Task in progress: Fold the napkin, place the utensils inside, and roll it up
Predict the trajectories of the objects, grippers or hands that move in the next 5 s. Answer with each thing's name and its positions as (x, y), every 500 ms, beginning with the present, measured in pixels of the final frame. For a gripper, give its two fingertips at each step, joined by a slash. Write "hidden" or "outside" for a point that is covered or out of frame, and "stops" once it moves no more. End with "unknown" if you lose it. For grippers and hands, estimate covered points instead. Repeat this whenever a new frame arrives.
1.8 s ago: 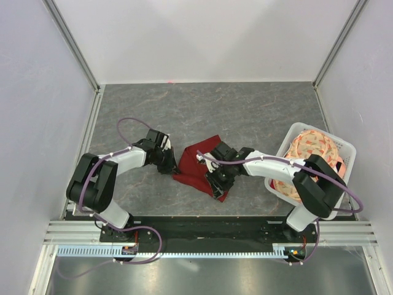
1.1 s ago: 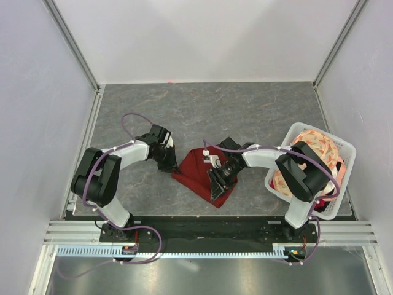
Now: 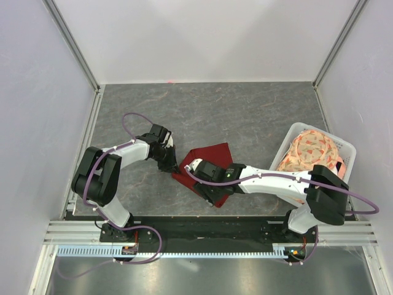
robot's left gripper: (179, 173)/(179, 173) (179, 173)/(179, 173) (179, 173)/(179, 173) (167, 166)/(179, 164) (168, 167)/(180, 165) (171, 162)/(183, 160) (178, 163)/(182, 163) (180, 166)/(180, 166) (179, 168)/(179, 168) (179, 169)/(179, 169) (173, 168)/(184, 166)
robot's right gripper: (207, 201)/(215, 193) (213, 206)/(217, 201) (212, 206)/(213, 205) (207, 209)/(208, 208) (206, 209)/(207, 209) (206, 210)/(206, 209) (205, 210)/(207, 209) (209, 198)/(217, 190) (194, 187)/(201, 174) (191, 191)/(197, 180) (189, 187)/(191, 184)

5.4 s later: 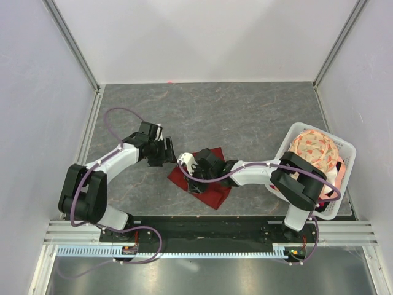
robot's left gripper: (163, 165)/(176, 162) (167, 171)/(179, 168) (171, 175)/(177, 173) (176, 175)/(176, 175) (178, 175)/(178, 175) stops
robot's right gripper: (189, 191)/(190, 189) (190, 194)/(191, 191) (191, 193)/(191, 191) (191, 194)/(194, 188) (211, 194)/(221, 184) (211, 201)/(223, 188) (212, 202)/(223, 189) (212, 201)/(223, 187) (212, 198)/(222, 184) (214, 201)/(219, 194) (214, 204)/(219, 199)

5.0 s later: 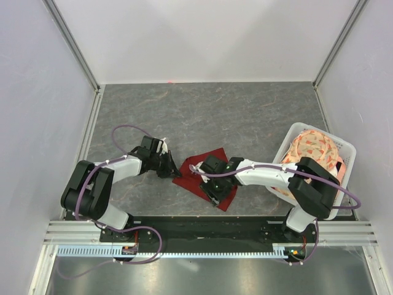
dark red cloth napkin: (209, 177) (210, 177) (210, 177) (209, 177) (207, 180) (204, 184) (204, 183) (204, 183) (204, 180) stops
robot's left gripper: (181, 176)/(181, 176) (182, 175)/(182, 175) (182, 175)/(182, 175) (182, 175)/(182, 175) (176, 174)/(184, 172) (163, 173)/(175, 170) (170, 180)/(180, 177) (178, 181)/(178, 181) (178, 181)/(178, 181) (178, 181)/(178, 181) (175, 180)/(180, 178)
robot's right gripper: (214, 204)/(219, 199) (214, 205)/(221, 198) (198, 194)/(208, 179) (194, 195)/(201, 183) (196, 191)/(198, 186) (194, 197)/(196, 194) (195, 196)/(196, 195) (195, 195)/(198, 194) (196, 187)/(204, 177) (197, 197)/(204, 182) (201, 193)/(203, 190)

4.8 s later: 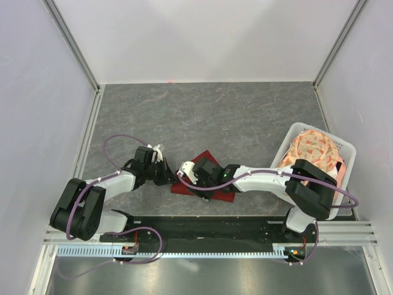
robot's left gripper: (178, 180)/(178, 180) (169, 171)/(178, 169) (170, 178)/(177, 176) (175, 180)/(175, 180) (177, 181)/(177, 181) (179, 178)/(179, 178) (180, 178)/(180, 178) (180, 178)/(180, 178) (180, 178)/(180, 178) (170, 170)/(180, 167) (165, 170)/(176, 168)
robot's right gripper: (200, 197)/(204, 187) (200, 193)/(202, 191) (198, 194)/(200, 192) (199, 195)/(200, 194) (198, 195)/(202, 192) (200, 185)/(207, 174) (198, 193)/(204, 179) (198, 193)/(203, 181) (199, 192)/(204, 180) (200, 189)/(204, 181) (196, 189)/(200, 183)

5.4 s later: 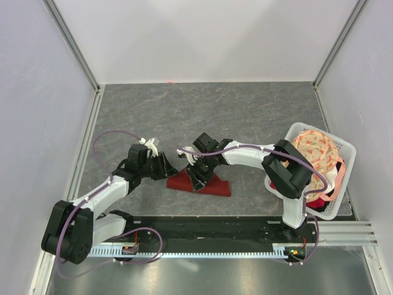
robot's left gripper: (173, 173)/(178, 172) (173, 177)/(176, 176) (174, 178)/(174, 178) (175, 180)/(175, 180) (176, 179)/(176, 179) (175, 177)/(179, 176) (164, 168)/(173, 166) (171, 180)/(176, 179) (175, 182)/(175, 182) stops
robot's right gripper: (195, 191)/(198, 186) (195, 191)/(198, 187) (194, 191)/(199, 186) (198, 190)/(204, 178) (197, 193)/(202, 179) (199, 190)/(201, 184) (199, 196)/(201, 192) (199, 197)/(201, 195) (197, 196)/(203, 191) (195, 195)/(201, 182) (196, 194)/(201, 182)

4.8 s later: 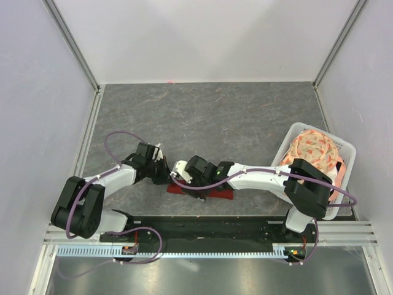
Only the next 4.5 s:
robot's left gripper: (176, 181)/(176, 181) (176, 181)/(176, 181) (167, 172)/(177, 169) (168, 176)/(176, 175) (176, 180)/(177, 180) (177, 180)/(177, 180) (177, 180)/(177, 180) (177, 180)/(177, 180) (167, 175)/(177, 172) (169, 180)/(176, 178)
robot's right gripper: (196, 196)/(202, 181) (197, 194)/(200, 186) (197, 191)/(199, 188) (197, 194)/(199, 192) (197, 194)/(199, 193) (198, 186)/(205, 177) (195, 193)/(201, 180) (196, 193)/(199, 186) (192, 193)/(193, 190) (193, 194)/(194, 193)

